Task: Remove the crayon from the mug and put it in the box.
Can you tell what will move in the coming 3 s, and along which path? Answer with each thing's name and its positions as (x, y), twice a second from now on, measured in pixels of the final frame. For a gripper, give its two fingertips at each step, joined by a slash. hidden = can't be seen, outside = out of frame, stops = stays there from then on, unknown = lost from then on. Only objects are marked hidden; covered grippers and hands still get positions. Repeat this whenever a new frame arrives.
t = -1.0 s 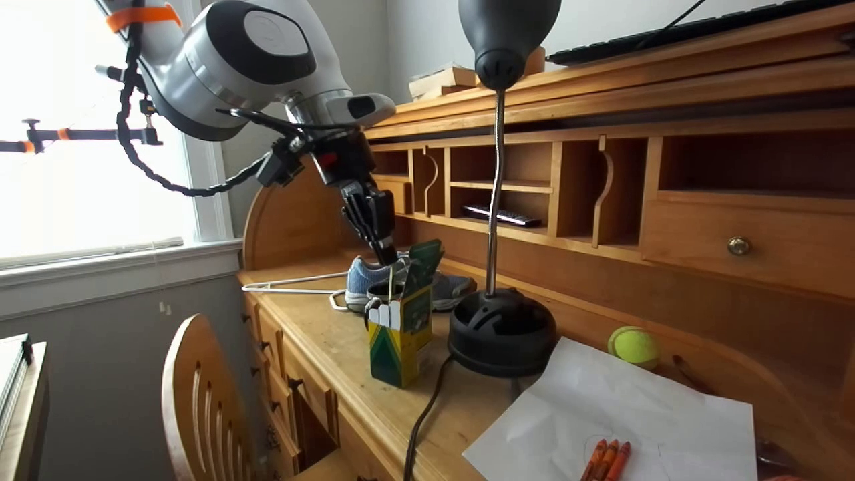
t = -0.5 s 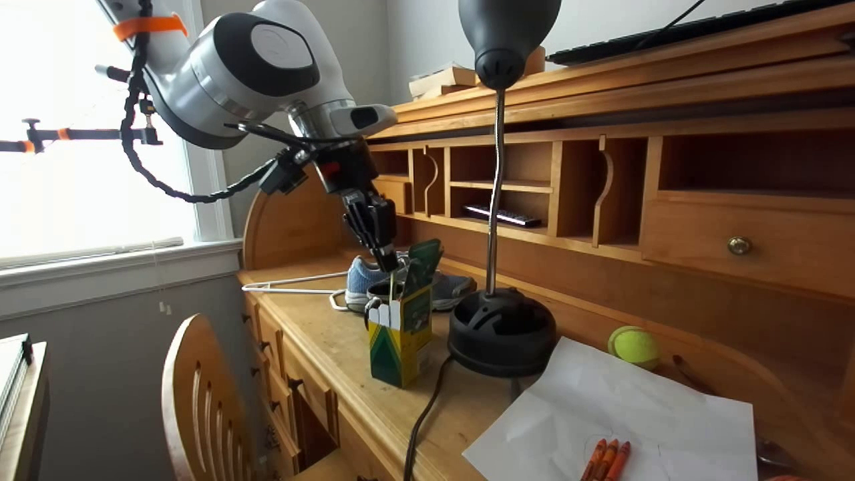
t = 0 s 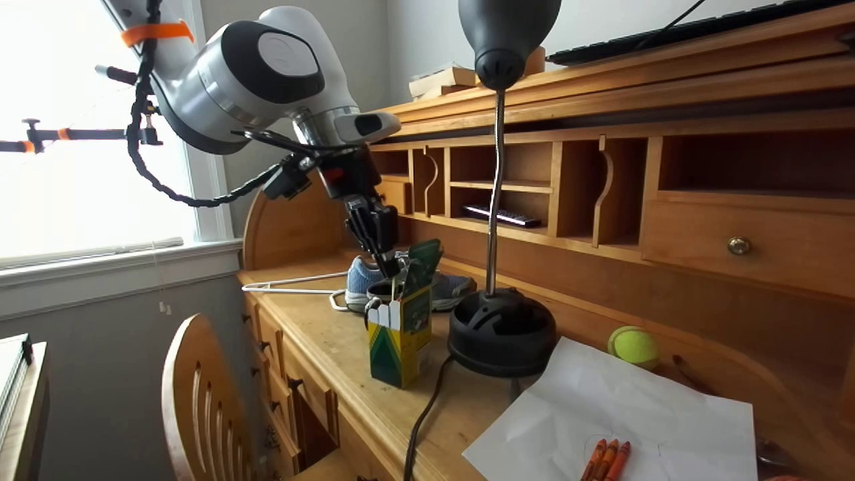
gripper: (394, 275)/(391, 275) (391, 283)/(389, 283) (392, 290)/(388, 290) (400, 290)/(380, 288) (400, 266)/(377, 262) (351, 248)/(330, 238) (307, 207)/(287, 202)

